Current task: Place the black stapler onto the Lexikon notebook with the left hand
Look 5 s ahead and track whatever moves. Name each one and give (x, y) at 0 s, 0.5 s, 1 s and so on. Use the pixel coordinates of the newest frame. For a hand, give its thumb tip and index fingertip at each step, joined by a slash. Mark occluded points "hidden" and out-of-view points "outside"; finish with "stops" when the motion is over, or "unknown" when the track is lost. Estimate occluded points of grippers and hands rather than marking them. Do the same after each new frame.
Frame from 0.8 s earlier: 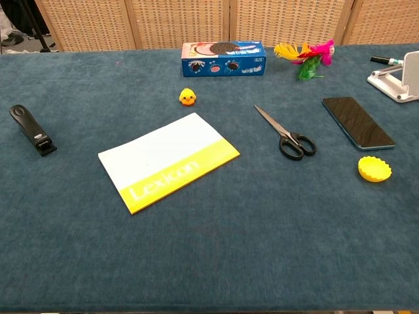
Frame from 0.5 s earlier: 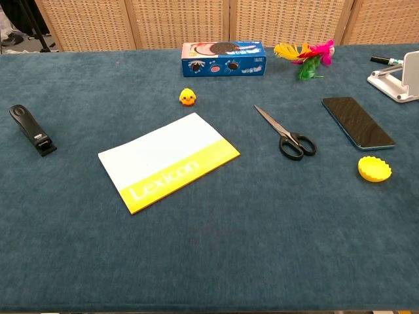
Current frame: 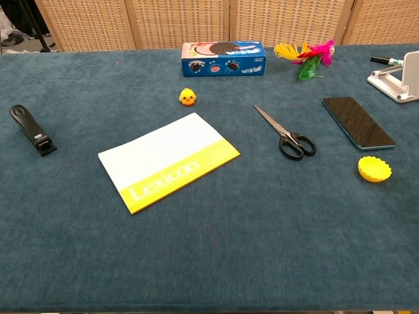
black stapler: (33, 130) (33, 130) (33, 130) (33, 130) (33, 130) (33, 130) (33, 130) (33, 130) (29, 131) (25, 129) (28, 116)
left robot hand: outside outside outside (0, 134)/(22, 91) (0, 142)/(27, 100) (0, 146)/(40, 105) (0, 144)/(46, 110) (2, 143)/(44, 119) (9, 139)/(37, 126) (14, 133)/(30, 126) (21, 119)/(35, 113)

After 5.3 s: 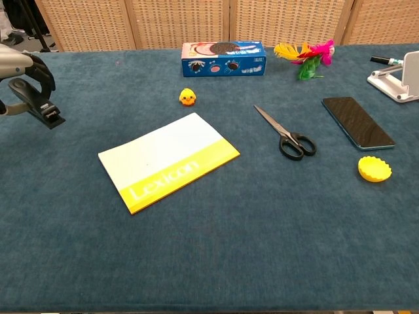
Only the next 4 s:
black stapler: (37, 103) (77, 99) (125, 113) (141, 127) (150, 146) (152, 150) stops
left robot hand: (30, 106)/(44, 99) (70, 102)/(84, 95) (117, 116)/(132, 107) (133, 129)/(148, 122) (144, 147)/(157, 140) (139, 147)/(164, 123) (126, 135)/(174, 89) (53, 111)/(109, 44) outside

